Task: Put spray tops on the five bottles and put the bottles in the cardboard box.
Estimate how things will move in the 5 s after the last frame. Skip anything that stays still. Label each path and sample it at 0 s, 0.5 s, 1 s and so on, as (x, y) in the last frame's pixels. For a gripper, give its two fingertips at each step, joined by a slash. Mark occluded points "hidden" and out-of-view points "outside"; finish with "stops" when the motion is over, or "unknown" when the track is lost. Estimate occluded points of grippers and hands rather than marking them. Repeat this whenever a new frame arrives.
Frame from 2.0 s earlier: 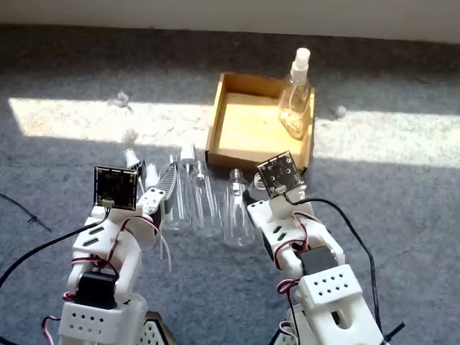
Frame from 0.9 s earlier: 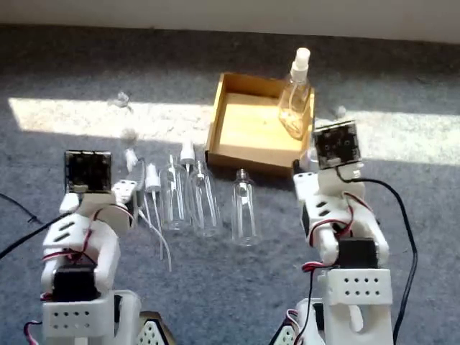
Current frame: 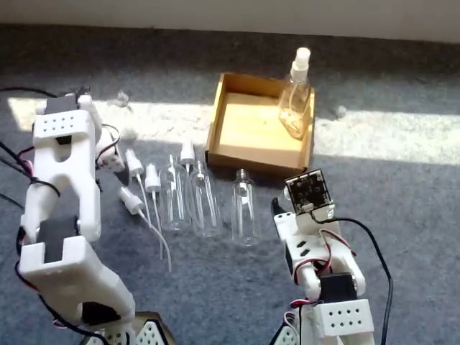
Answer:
clear plastic bottle: (293, 208) (293, 208) (293, 208) (293, 208) (293, 208) (293, 208) (293, 208) (288, 206) (236, 194) (243, 199) (239, 202)
white spray top with tube: (143, 218) (143, 217) (142, 220) (137, 220) (137, 219) (138, 222) (135, 211) (125, 183) (132, 141) (201, 103) (225, 118)
left gripper: (94, 186)/(125, 183) (109, 199)/(135, 194) (121, 204)/(142, 196) (116, 205)/(136, 198) (111, 197)/(135, 192) (120, 204)/(140, 199) (122, 196)/(140, 191) (116, 167)/(136, 164) (120, 121)/(145, 121) (186, 88)/(219, 88) (208, 101)/(242, 102)
right gripper: (275, 199)/(309, 190) (275, 199)/(309, 190) (275, 199)/(309, 190) (275, 199)/(309, 190) (275, 199)/(309, 190) (275, 199)/(309, 190) (275, 199)/(309, 190) (269, 198)/(302, 188) (215, 191)/(243, 169) (225, 194)/(255, 176) (220, 200)/(249, 180)

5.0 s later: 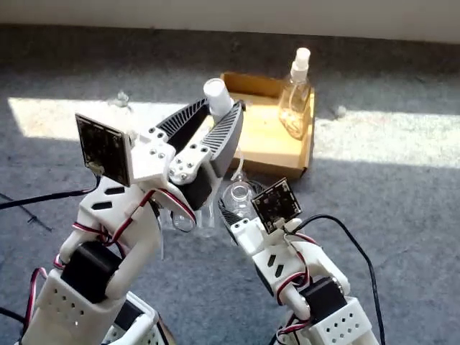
clear plastic bottle: (239, 202) (239, 202) (240, 202) (245, 201) (245, 201) (250, 198) (252, 197) (264, 183) (285, 159) (292, 118) (293, 110)
white spray top with tube: (224, 117) (230, 135) (236, 157) (245, 175) (246, 183) (251, 185) (252, 184) (267, 168) (290, 143) (300, 100) (301, 86)
left gripper: (208, 100)/(241, 101) (217, 115)/(248, 119) (226, 139)/(253, 145) (238, 160)/(261, 170) (241, 168)/(261, 180) (237, 168)/(261, 187) (227, 149)/(260, 173) (199, 149)/(236, 169) (160, 163)/(195, 172) (138, 174)/(172, 177) (139, 176)/(172, 179)
right gripper: (220, 200)/(249, 180) (220, 200)/(249, 180) (221, 199)/(251, 180) (226, 196)/(257, 178) (226, 196)/(257, 178) (232, 193)/(264, 176) (234, 192)/(266, 176) (246, 175)/(281, 162) (266, 146)/(305, 139) (272, 106)/(312, 102) (276, 92)/(311, 89)

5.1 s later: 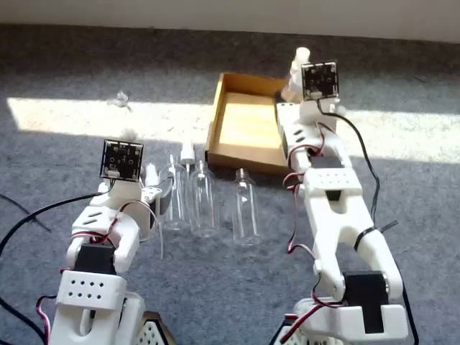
clear plastic bottle: (294, 111) (294, 116) stops
white spray top with tube: (302, 86) (302, 91) (301, 94) (300, 96) (300, 96) (300, 96) (300, 96) hidden hidden (300, 96) (300, 96)
left gripper: (139, 176)/(172, 179) (139, 176)/(172, 179) (139, 177)/(173, 180) (139, 178)/(173, 180) (139, 178)/(173, 180) (139, 178)/(173, 180) (139, 178)/(173, 180) (134, 177)/(168, 179) (126, 175)/(161, 176) (121, 173)/(156, 173) (121, 173)/(156, 173)
right gripper: (277, 92)/(312, 89) (279, 96)/(312, 93) (279, 98)/(312, 95) (279, 100)/(311, 97) (283, 95)/(320, 95) (288, 89)/(327, 91) (294, 80)/(334, 83) (277, 104)/(321, 99) (248, 163)/(289, 151) (226, 216)/(260, 203) (222, 216)/(255, 201)

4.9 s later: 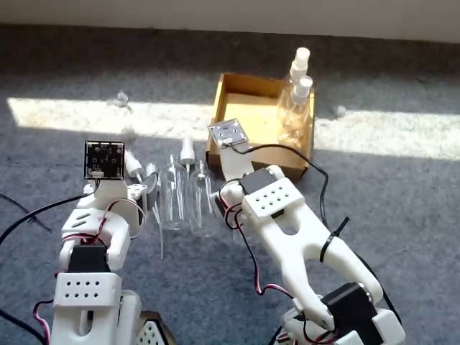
clear plastic bottle: (245, 209) (245, 209) (246, 224) (259, 238) (266, 244) stops
right gripper: (222, 217)/(256, 202) (222, 211)/(254, 197) (229, 226)/(258, 214) (240, 238)/(269, 226) (247, 244)/(276, 232) (245, 235)/(275, 224) (242, 236)/(274, 225) (242, 238)/(274, 226) stops

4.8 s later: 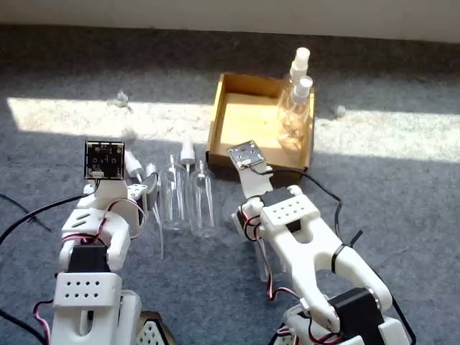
clear plastic bottle: (265, 245) (264, 242) (264, 236) (265, 229) (265, 221) (265, 221) (265, 221) (254, 226) (229, 226) (213, 225) (214, 226)
white spray top with tube: (139, 177) (139, 177) (139, 177) (139, 177) (139, 177) (137, 179) (116, 162) (137, 151) (172, 138) (197, 133) (198, 132)
left gripper: (121, 173)/(156, 173) (109, 169)/(146, 168) (108, 167)/(142, 164) (114, 166)/(144, 163) (119, 166)/(145, 161) (125, 163)/(142, 159) (102, 145)/(119, 142) (124, 114)/(152, 111) (159, 108)/(187, 107) (185, 106)/(212, 107) (187, 104)/(212, 105)
right gripper: (244, 241)/(277, 230) (247, 234)/(278, 226) (248, 224)/(279, 217) (247, 213)/(280, 205) (246, 201)/(281, 193) (246, 201)/(281, 193) (246, 201)/(281, 193) (233, 217)/(265, 203) (206, 220)/(234, 201) (190, 222)/(215, 200) (190, 221)/(214, 198)

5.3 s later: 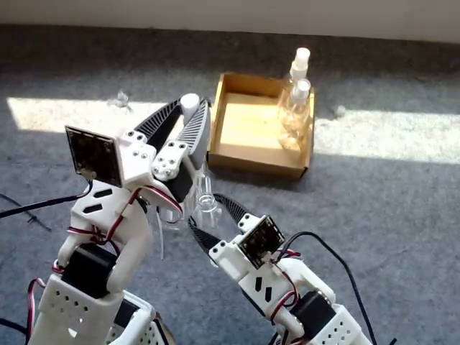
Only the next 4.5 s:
clear plastic bottle: (215, 227) (215, 227) (233, 216) (236, 214) (242, 210) (248, 205) (296, 170) (317, 133) (307, 125) (300, 132)
white spray top with tube: (193, 127) (198, 126) (220, 159) (229, 176) (239, 176) (248, 176) (306, 144) (327, 99) (315, 96) (308, 106)
left gripper: (180, 99)/(206, 99) (186, 98)/(213, 99) (211, 134)/(234, 138) (221, 154)/(243, 162) (219, 159)/(250, 178) (218, 165)/(257, 195) (169, 159)/(211, 178) (147, 162)/(185, 167) stops
right gripper: (190, 218)/(214, 195) (190, 219)/(214, 196) (209, 213)/(231, 182) (217, 209)/(241, 179) (224, 198)/(251, 175) (230, 187)/(261, 171) (282, 145)/(323, 144) (302, 100)/(340, 101) (291, 96)/(327, 96) (286, 108)/(319, 108)

